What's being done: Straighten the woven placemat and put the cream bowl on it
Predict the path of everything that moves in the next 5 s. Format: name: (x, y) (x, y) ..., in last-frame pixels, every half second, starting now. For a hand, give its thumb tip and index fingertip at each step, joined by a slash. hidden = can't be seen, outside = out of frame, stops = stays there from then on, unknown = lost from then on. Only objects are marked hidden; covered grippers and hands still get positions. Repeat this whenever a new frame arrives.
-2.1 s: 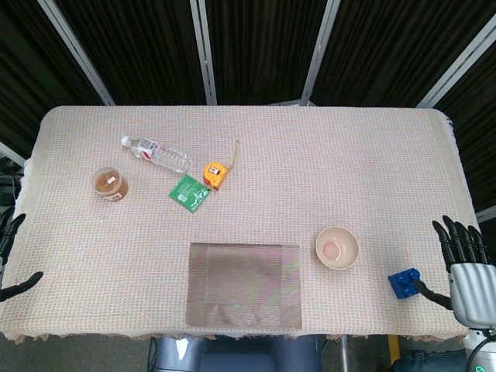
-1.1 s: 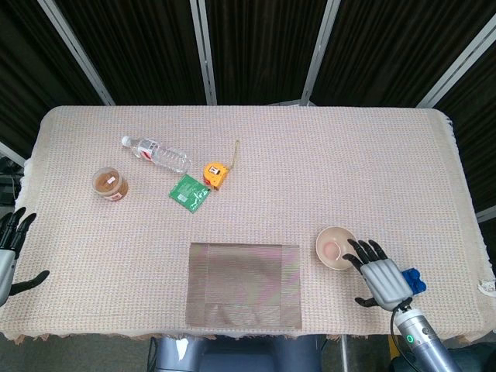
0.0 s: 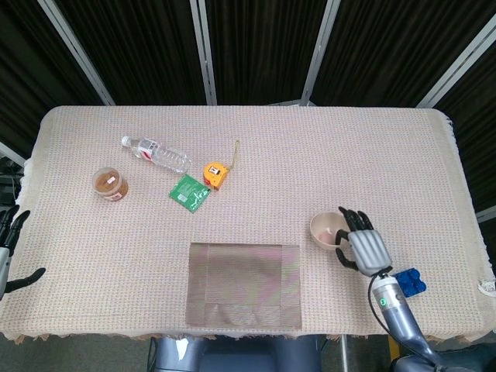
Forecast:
cream bowl: (331, 231) (379, 193) (388, 206) stops
left robot hand: (45, 269)/(29, 211) (45, 269)/(29, 211) (44, 269)/(28, 211) (76, 285)/(73, 236) (135, 312)/(147, 284) (168, 323)/(179, 308) (179, 324)/(192, 311) (187, 322)/(200, 309) (192, 322)/(203, 312) (194, 321)/(205, 311) (197, 304)/(206, 293)
right robot hand: (337, 250)/(338, 242) (378, 213)/(381, 205) (381, 225)/(391, 187) (384, 246)/(397, 191) (393, 269)/(403, 210) (395, 271)/(406, 213) (396, 270)/(408, 212) (398, 269)/(411, 211) (400, 268)/(414, 210) stops

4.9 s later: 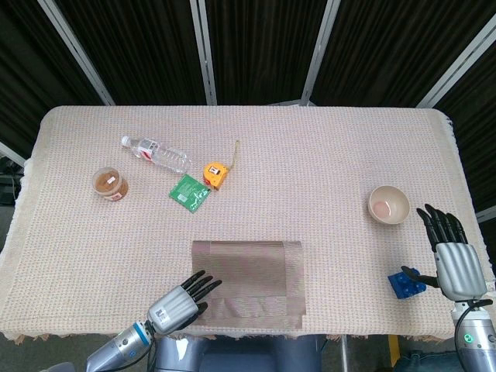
brown woven placemat: (247, 284) (243, 282) (239, 262) (235, 228) (234, 222) stops
left robot hand: (197, 316)/(207, 305) (199, 255)/(203, 245) (169, 202)/(168, 184) (143, 203)/(136, 158) (93, 223)/(79, 167) (66, 238)/(47, 180) (63, 240)/(44, 182) (65, 240)/(47, 183) (67, 241)/(48, 184) (68, 242)/(50, 184) (70, 243)/(52, 185)
right robot hand: (402, 267)/(417, 208) (403, 267)/(418, 208) (401, 266)/(416, 208) (398, 268)/(408, 210) (358, 273)/(349, 222) (318, 269)/(301, 236) (306, 264)/(288, 239) (305, 258)/(289, 233) (309, 256)/(292, 232) (318, 255)/(301, 230) (313, 253)/(295, 229)

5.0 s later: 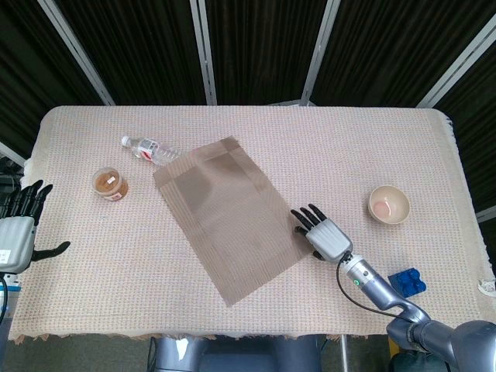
brown woven placemat: (235, 220) (235, 220) (234, 220) (239, 227) (260, 234) (284, 229) (288, 228) stops
left robot hand: (70, 243)/(52, 185) (69, 243)/(51, 185) (70, 244)/(53, 186) (71, 246)/(54, 188) (72, 248)/(57, 190) (71, 248)/(57, 191) (78, 252)/(67, 194) (116, 259)/(121, 203) (168, 255)/(184, 221) (194, 246)/(206, 223) (204, 246)/(216, 225)
right robot hand: (313, 253)/(295, 229) (308, 251)/(291, 228) (303, 248)/(292, 234) (308, 251)/(302, 243) (327, 248)/(322, 241) (343, 218)/(340, 213) (361, 208)/(342, 186) (396, 242)/(399, 190) (410, 259)/(434, 200) (416, 258)/(440, 201) (418, 257)/(444, 200)

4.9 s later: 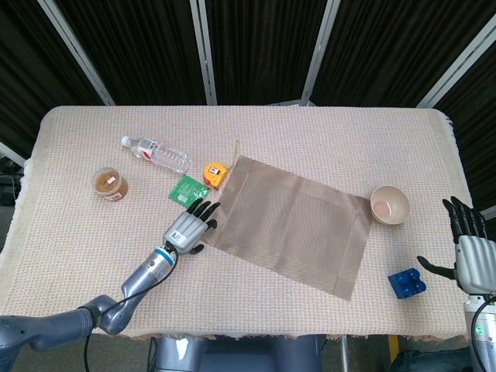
brown woven placemat: (288, 228) (288, 228) (288, 229) (286, 234) (277, 250) (261, 264) (252, 272) stops
left robot hand: (203, 246)/(215, 225) (206, 242)/(217, 225) (209, 240)/(218, 227) (205, 240)/(211, 232) (195, 256)/(199, 249) (182, 284)/(186, 277) (178, 304)/(183, 296) (158, 306)/(173, 267) (111, 266)/(109, 209) (80, 238)/(63, 179) (76, 235)/(58, 177)
right robot hand: (418, 257)/(443, 200) (420, 255)/(448, 198) (422, 254)/(452, 196) (422, 251)/(458, 194) (423, 250)/(461, 193) (423, 252)/(462, 194) (423, 252)/(461, 194) (420, 253)/(456, 195) (406, 257)/(430, 199) (385, 251)/(393, 206) (376, 239)/(377, 208)

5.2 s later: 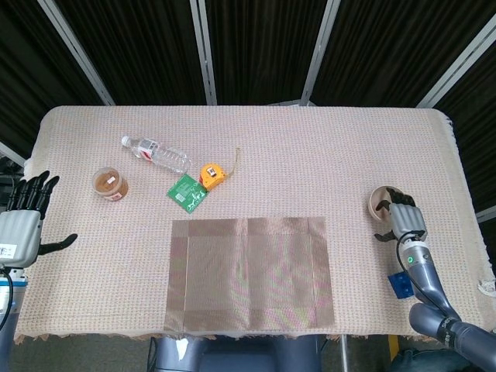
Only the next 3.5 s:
cream bowl: (389, 205) (386, 200) (352, 208) (288, 245) (254, 270) (247, 272) stops
left robot hand: (77, 235)/(59, 177) (78, 236)/(60, 178) (80, 238)/(62, 180) (77, 240)/(59, 181) (74, 241)/(56, 182) (74, 242)/(55, 183) (62, 247)/(41, 188) (50, 260)/(26, 202)
right robot hand: (375, 235)/(377, 208) (377, 219)/(381, 213) (351, 231)/(354, 225) (297, 265)/(295, 257) (263, 281)/(256, 273) (264, 279)/(250, 264) (317, 273)/(290, 231) (383, 257)/(392, 199)

